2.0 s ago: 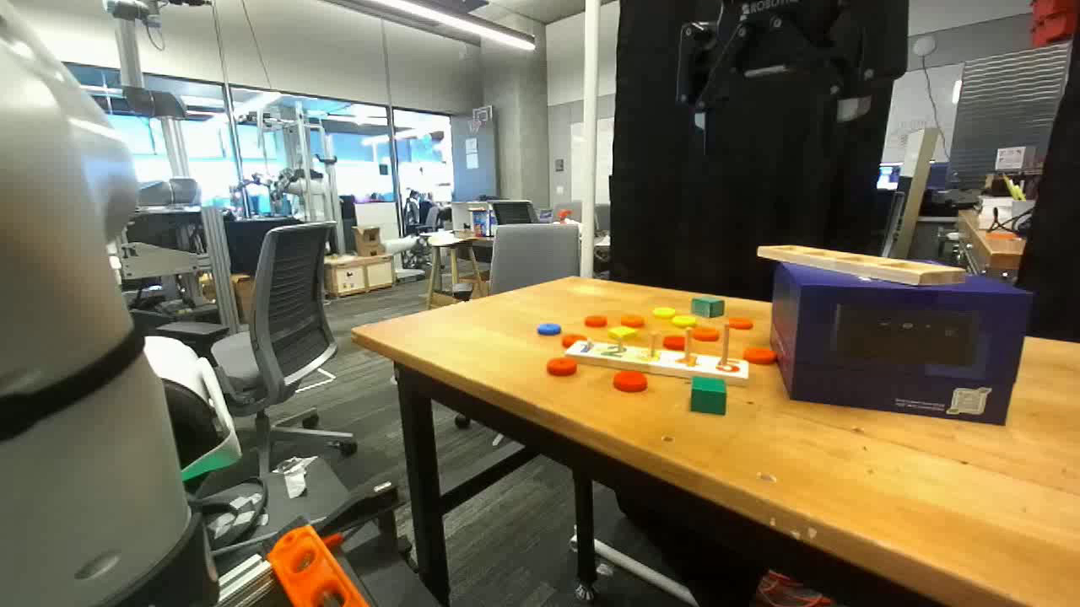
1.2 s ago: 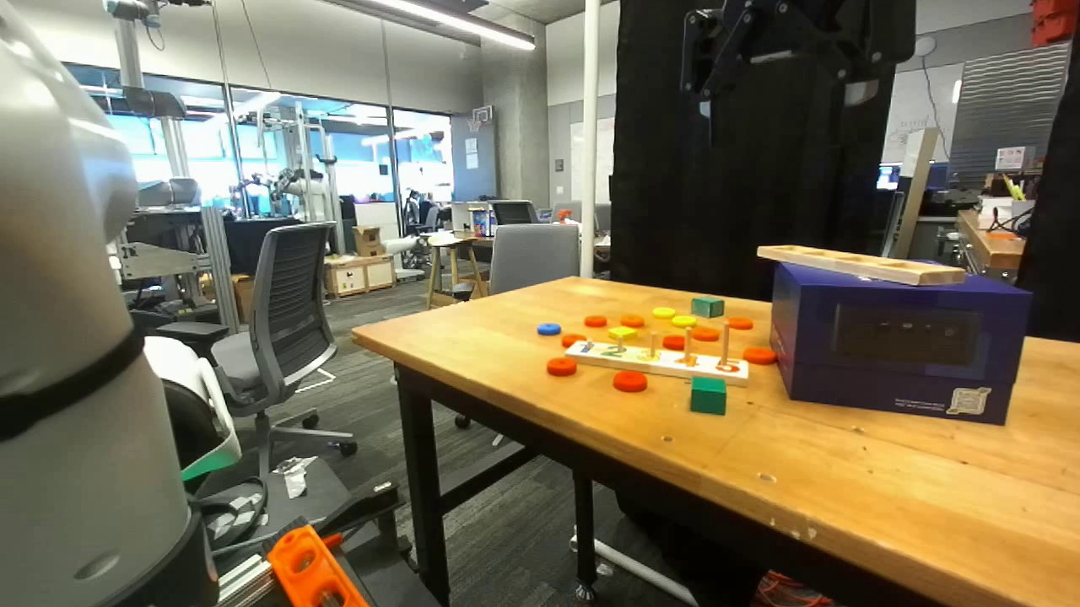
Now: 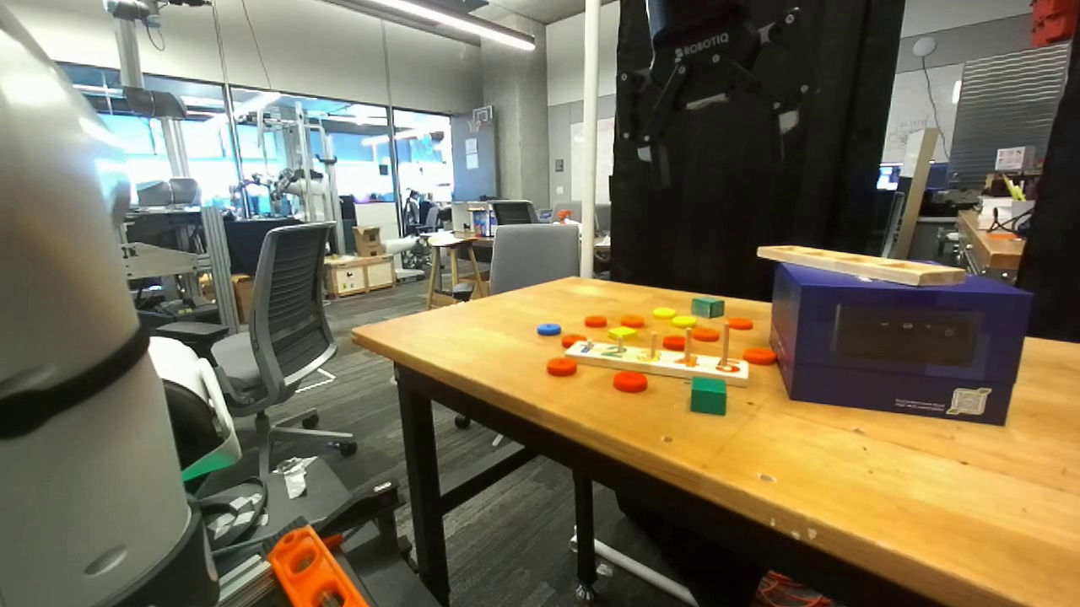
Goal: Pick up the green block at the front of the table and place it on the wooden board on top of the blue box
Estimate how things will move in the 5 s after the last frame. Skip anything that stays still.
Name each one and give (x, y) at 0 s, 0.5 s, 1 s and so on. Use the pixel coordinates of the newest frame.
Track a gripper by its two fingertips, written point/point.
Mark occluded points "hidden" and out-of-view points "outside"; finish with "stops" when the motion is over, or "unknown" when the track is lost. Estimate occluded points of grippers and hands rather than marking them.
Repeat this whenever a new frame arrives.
green block: (709, 395) (709, 395) (709, 395) (709, 395) (709, 395) (709, 395) (711, 395) (724, 392) (732, 350) (739, 303) (745, 208)
gripper: (778, 164)/(670, 186) (782, 214)/(673, 229) (763, 271)/(664, 275) (759, 335)/(664, 331) (758, 368)/(666, 361) (759, 390)/(668, 380) (756, 405)/(677, 396) (739, 409)/(703, 405) (747, 406)/(709, 402) (760, 322)/(719, 319) (768, 208)/(727, 208)

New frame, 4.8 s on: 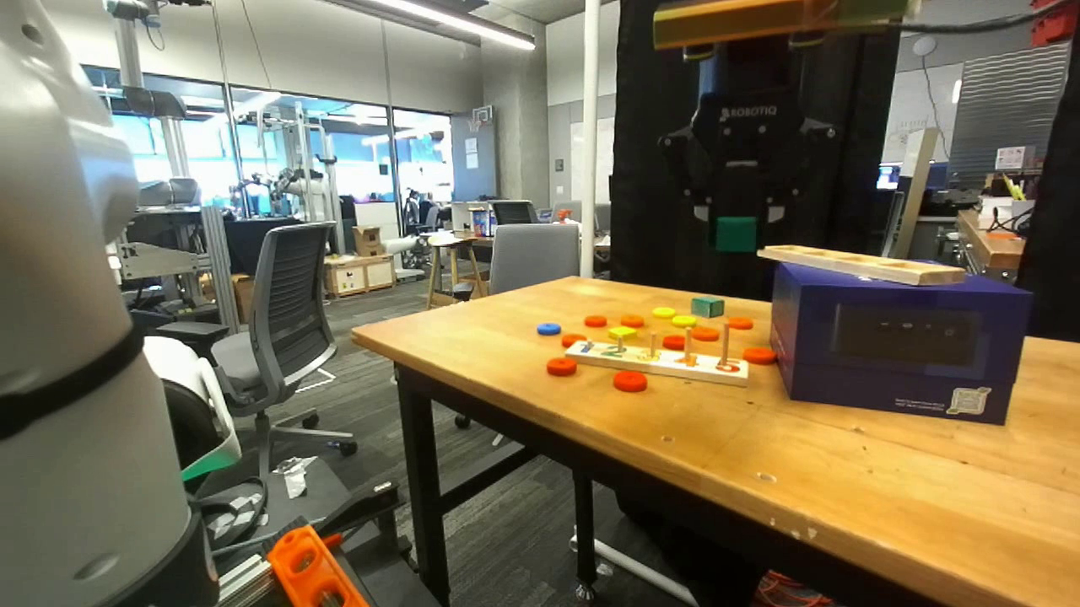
green block: (736, 234) (760, 172) (790, 175) (832, 194) (874, 213) (909, 228) (904, 229) (897, 240) (904, 258) stops
gripper: (759, 246)/(718, 245) (785, 182)/(745, 183) (818, 186)/(781, 187) (854, 212)/(818, 213) (916, 221)/(875, 224) (942, 238)/(900, 239) (934, 239)/(895, 238) (923, 252)/(885, 249) (933, 256)/(875, 251) (954, 242)/(859, 236) (957, 142)/(849, 161)

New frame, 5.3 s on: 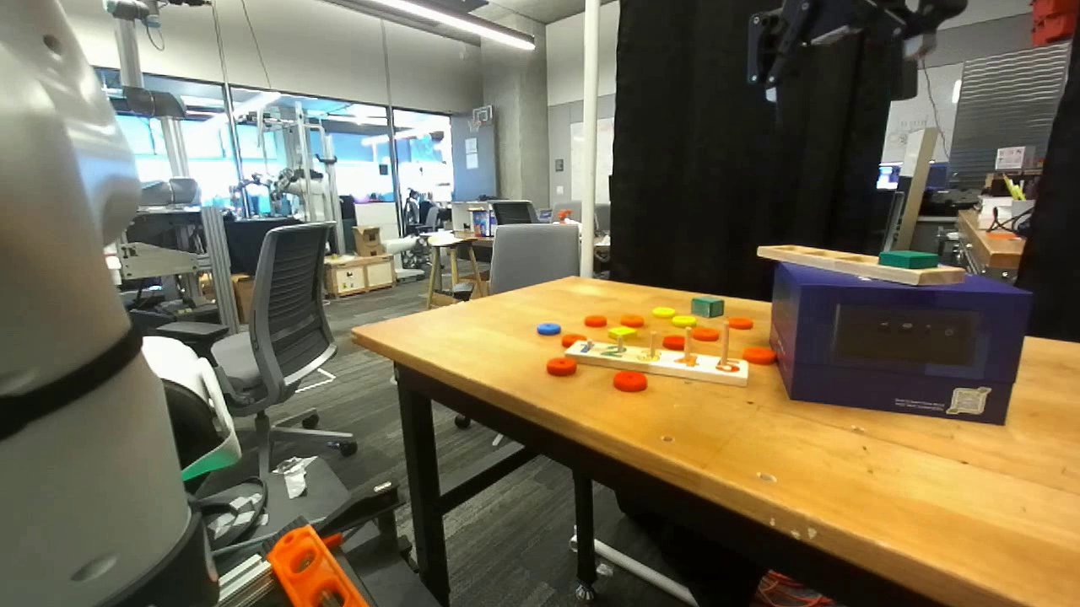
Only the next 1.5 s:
gripper: (904, 97)/(796, 126) (768, 183)/(679, 195) (709, 219)/(614, 225) (691, 200)/(589, 211)

